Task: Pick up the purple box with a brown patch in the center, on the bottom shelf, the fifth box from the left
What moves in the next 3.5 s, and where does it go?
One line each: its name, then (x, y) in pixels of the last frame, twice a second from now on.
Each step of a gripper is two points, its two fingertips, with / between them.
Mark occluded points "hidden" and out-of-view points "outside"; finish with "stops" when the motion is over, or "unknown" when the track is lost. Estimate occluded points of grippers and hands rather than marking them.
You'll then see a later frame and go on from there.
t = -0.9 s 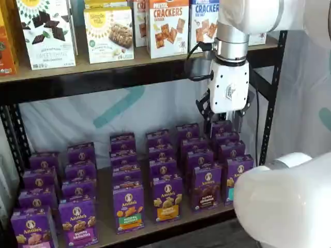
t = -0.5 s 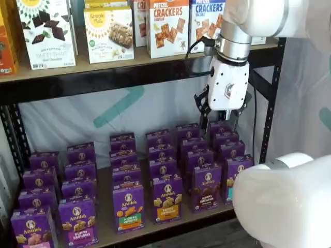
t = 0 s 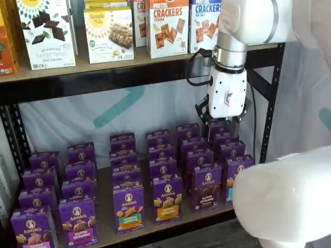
white two-finger gripper: (208, 141)/(236, 137) (210, 149)/(236, 145) (212, 159)/(235, 154) (213, 166)/(234, 162) (209, 172)/(230, 168) (205, 178)/(226, 174) (200, 178)/(221, 174) (197, 173)/(216, 169)

